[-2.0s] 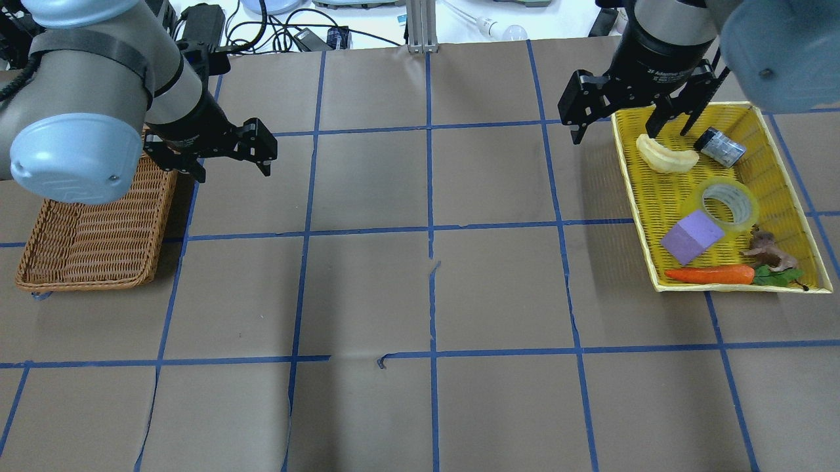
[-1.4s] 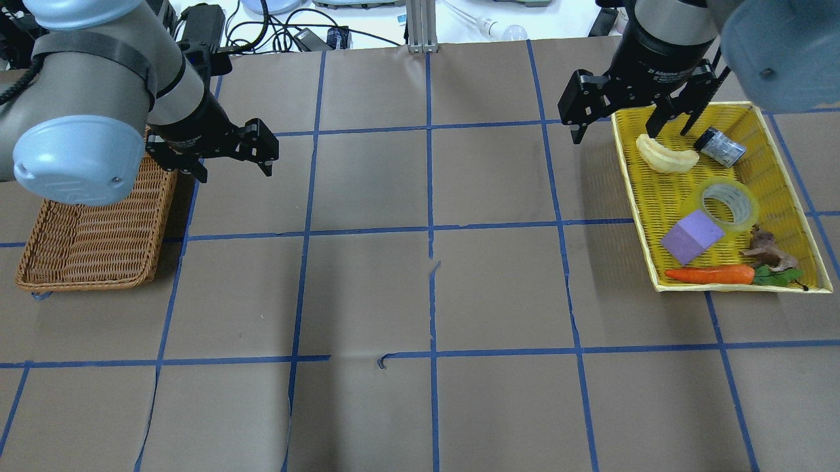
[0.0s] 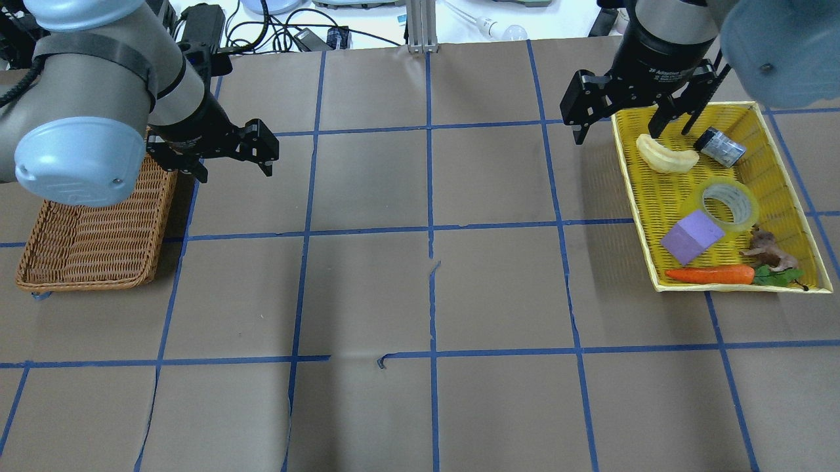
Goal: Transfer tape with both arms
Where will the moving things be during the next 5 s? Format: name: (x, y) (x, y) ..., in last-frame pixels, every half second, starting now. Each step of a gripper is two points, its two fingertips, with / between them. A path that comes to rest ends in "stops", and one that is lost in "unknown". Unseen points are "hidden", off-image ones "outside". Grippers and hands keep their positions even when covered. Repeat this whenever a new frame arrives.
yellow tape roll: (726, 206) (726, 206) (726, 206) (726, 206) (727, 206) (728, 205) (729, 205) (736, 176) (659, 132) (522, 148) (460, 198)
robot's right gripper: (580, 138)/(649, 133) (589, 128)/(659, 124) (647, 112)/(714, 103) (735, 130)/(783, 112) (732, 183)/(767, 163) (727, 203)/(760, 187) (736, 204)/(746, 199) (755, 171)/(765, 167) (684, 123)/(695, 120) (540, 140)/(551, 139) (451, 208)/(462, 208)

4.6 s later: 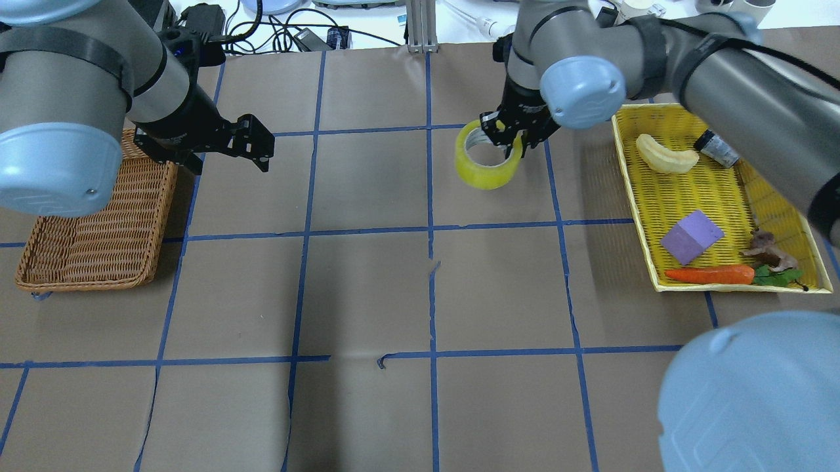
yellow tape roll: (488, 153) (451, 213) (430, 267) (435, 282) (437, 286) (437, 286) (437, 286) (437, 286) (437, 286) (387, 263) (304, 224)
robot's left gripper: (203, 169)/(264, 165) (203, 169)/(264, 165) (206, 168)/(267, 165) (209, 170)/(269, 166) (215, 175)/(273, 171) (249, 184)/(305, 179) (328, 218)/(380, 215) (374, 256)/(423, 253) (384, 277)/(430, 276) (400, 280)/(414, 280) (377, 241)/(388, 240)
robot's right gripper: (512, 153)/(523, 152) (443, 224)/(454, 223) (453, 265)/(465, 264) (456, 283)/(470, 281) (433, 241)/(481, 237) (481, 185)/(540, 183) (538, 156)/(605, 151) (552, 148)/(620, 144) stops

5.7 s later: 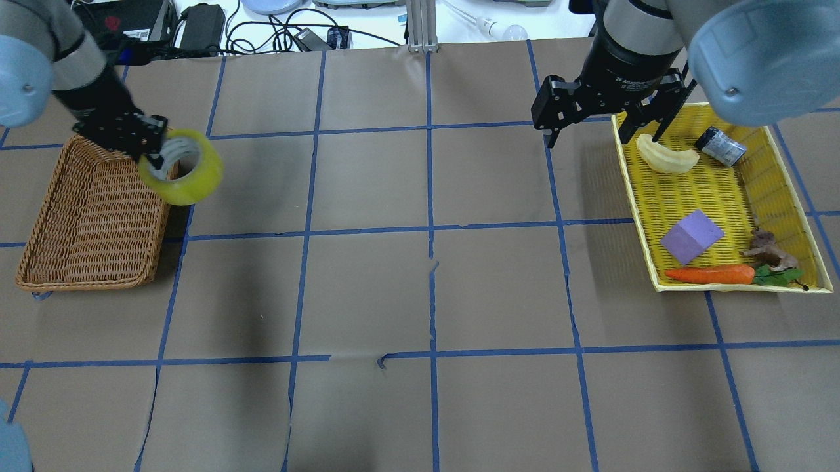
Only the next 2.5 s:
yellow tape roll: (181, 167) (87, 192) (96, 212) stops
robot's left gripper: (145, 164)/(156, 165) (48, 190)/(59, 190) (46, 197)/(65, 197) (43, 166)/(93, 166) (100, 143)/(160, 135) (193, 150)/(257, 143)

